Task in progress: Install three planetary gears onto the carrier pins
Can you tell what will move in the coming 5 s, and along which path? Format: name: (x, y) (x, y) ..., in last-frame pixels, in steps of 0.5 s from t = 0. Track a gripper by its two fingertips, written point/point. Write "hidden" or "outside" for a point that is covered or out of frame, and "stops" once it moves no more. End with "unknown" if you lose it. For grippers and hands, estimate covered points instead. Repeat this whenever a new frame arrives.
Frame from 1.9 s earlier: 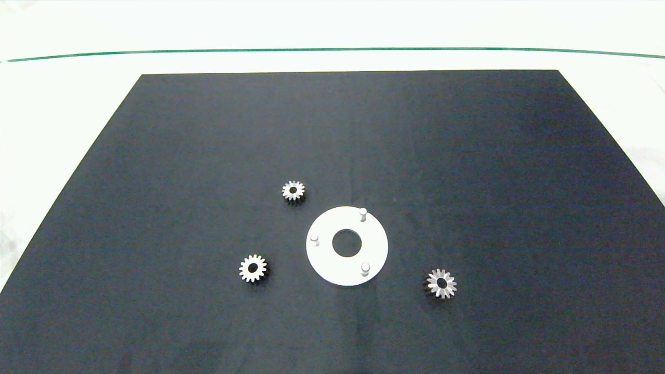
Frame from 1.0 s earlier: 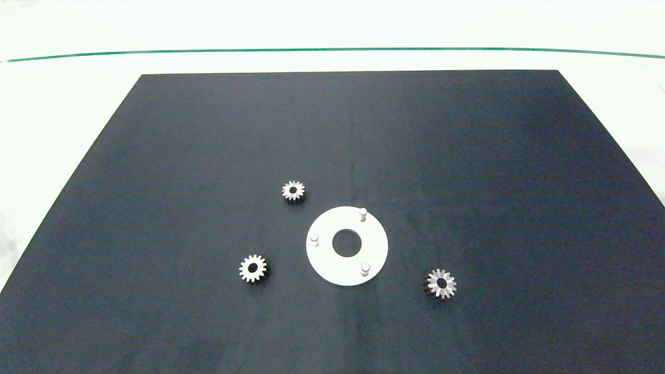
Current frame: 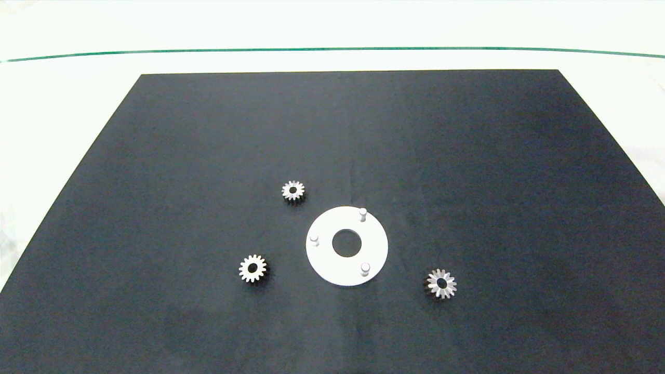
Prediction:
robot's right gripper: outside (629, 278)/outside (542, 269)/(586, 223) (479, 283)/(518, 230) (438, 291)/(475, 239) (424, 308)/(457, 257) (417, 306)/(448, 260) (419, 300)/(444, 263) (426, 296)/(447, 265) (430, 292)/(446, 269) (433, 287)/(444, 272)

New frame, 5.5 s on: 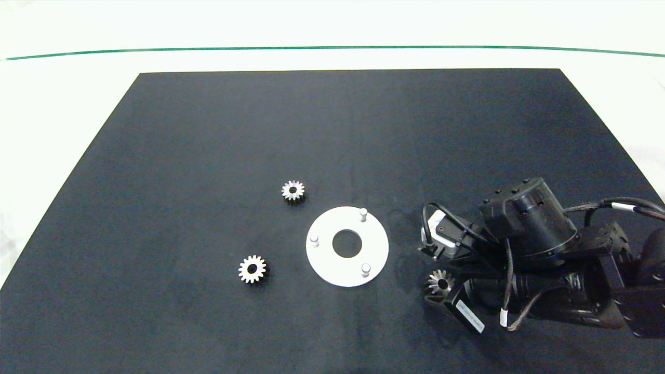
robot's right gripper: (437, 281)/(443, 273) (438, 282)/(440, 278) (439, 281)/(439, 281) (442, 278)/(442, 278) (443, 279)/(443, 279) (428, 307)/(461, 258) (423, 301)/(458, 254) (423, 301)/(457, 256) (426, 299)/(454, 261) (429, 296)/(452, 265) (432, 295)/(449, 272)

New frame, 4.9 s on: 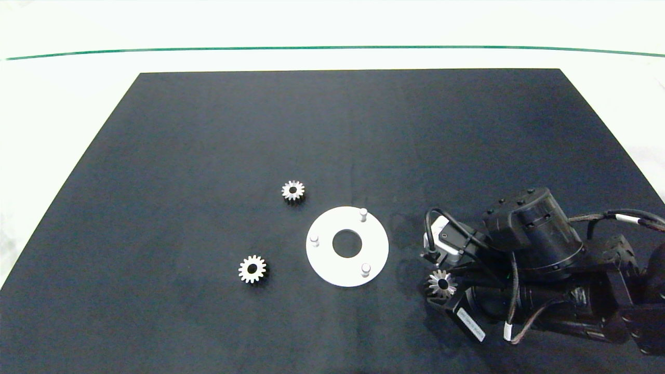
silver planetary gear: (441, 285) (437, 278) (434, 272) (425, 260) (403, 252) (381, 258) (370, 264) stops
robot's right gripper: (431, 295)/(449, 270) (433, 291)/(446, 274) (430, 283)/(439, 271) (423, 268)/(432, 253) (394, 254)/(404, 239) (375, 265)/(384, 250) (360, 267)/(369, 253) (361, 269)/(369, 255) (357, 278)/(376, 248) (349, 291)/(383, 236) (334, 246)/(376, 196)

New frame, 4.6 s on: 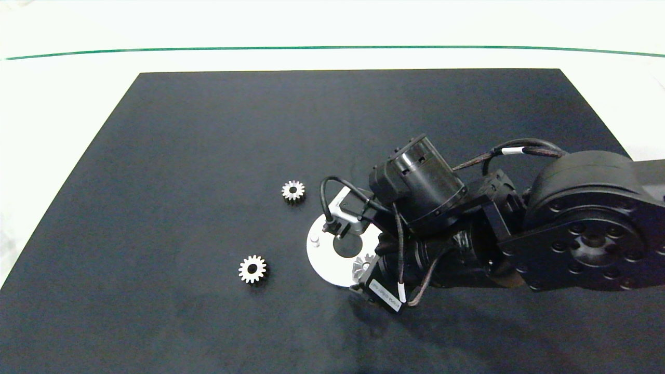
robot's right gripper: (349, 290)/(383, 234) (328, 233)/(373, 185) (306, 211)/(352, 169) (277, 234)/(326, 185) (245, 272)/(294, 213) (237, 282)/(282, 223) (228, 296)/(272, 237) (233, 317)/(271, 257) (236, 320)/(273, 261) (238, 309)/(277, 252) (230, 291)/(273, 234)

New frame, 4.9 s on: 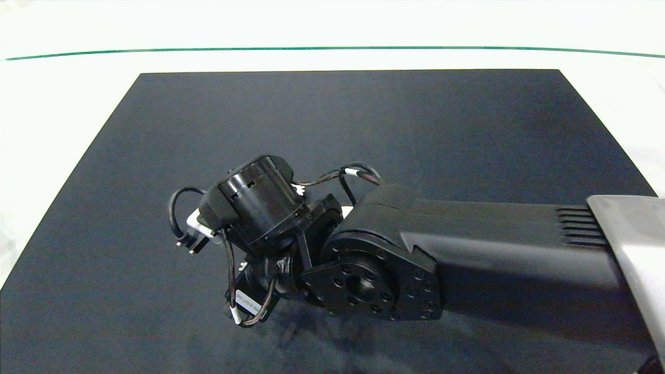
silver planetary gear: (253, 269) hidden hidden hidden hidden hidden hidden (253, 269) (253, 269) (268, 252) (293, 224)
robot's right gripper: (231, 293)/(275, 235) (220, 289)/(265, 233) (223, 296)/(265, 241) (228, 299)/(267, 244) (232, 293)/(267, 245) (236, 285)/(265, 245) (239, 280)/(261, 249) (242, 277)/(259, 254) (246, 275)/(256, 260) (248, 265)/(253, 257) (272, 229)/(278, 222)

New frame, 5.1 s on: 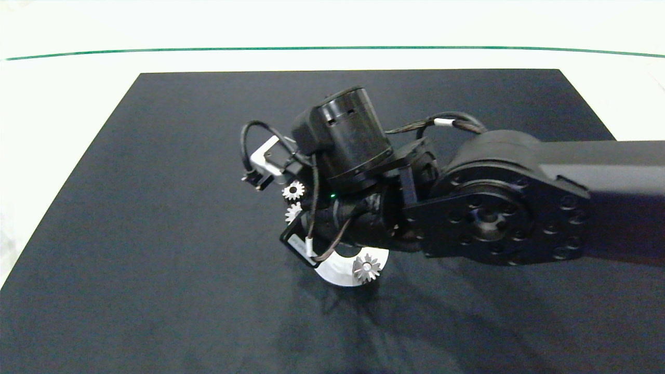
silver planetary gear: (299, 216) (360, 196) (373, 198) (371, 202) (368, 205) (366, 207) (365, 207) (364, 207) (365, 208) (367, 212) (367, 214)
robot's right gripper: (294, 218)/(300, 211) (356, 196)/(362, 189) (367, 198)/(373, 193) (361, 199)/(367, 194) (360, 205)/(366, 200) (362, 207)/(368, 202) (361, 209)/(367, 204) (358, 208)/(364, 203) (360, 207)/(366, 202) (344, 226)/(384, 193) (345, 223)/(387, 191)

